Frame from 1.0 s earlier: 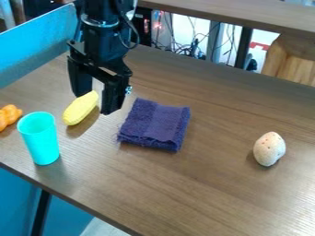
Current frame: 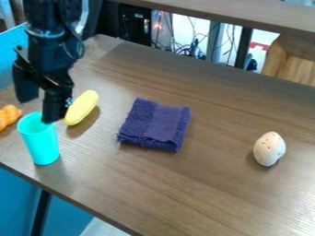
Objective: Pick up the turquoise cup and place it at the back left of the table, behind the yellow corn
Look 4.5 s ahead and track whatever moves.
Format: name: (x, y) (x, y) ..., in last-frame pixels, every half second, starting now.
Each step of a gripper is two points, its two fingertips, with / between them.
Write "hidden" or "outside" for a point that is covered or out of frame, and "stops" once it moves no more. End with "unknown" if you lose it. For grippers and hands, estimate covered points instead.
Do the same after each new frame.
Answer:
turquoise cup: (40, 137) (42, 137) (50, 133) (53, 128) (46, 90) (38, 63) (29, 76) (29, 83) (32, 86) (32, 86)
black robot gripper: (28, 101)/(51, 121) (42, 129)/(63, 148) (53, 133)/(71, 153) (54, 131)/(59, 137) (48, 90)/(53, 96) (40, 61)/(44, 66) (32, 74)/(36, 79) (32, 82)/(39, 89) (24, 79)/(36, 92) (4, 69)/(12, 83)

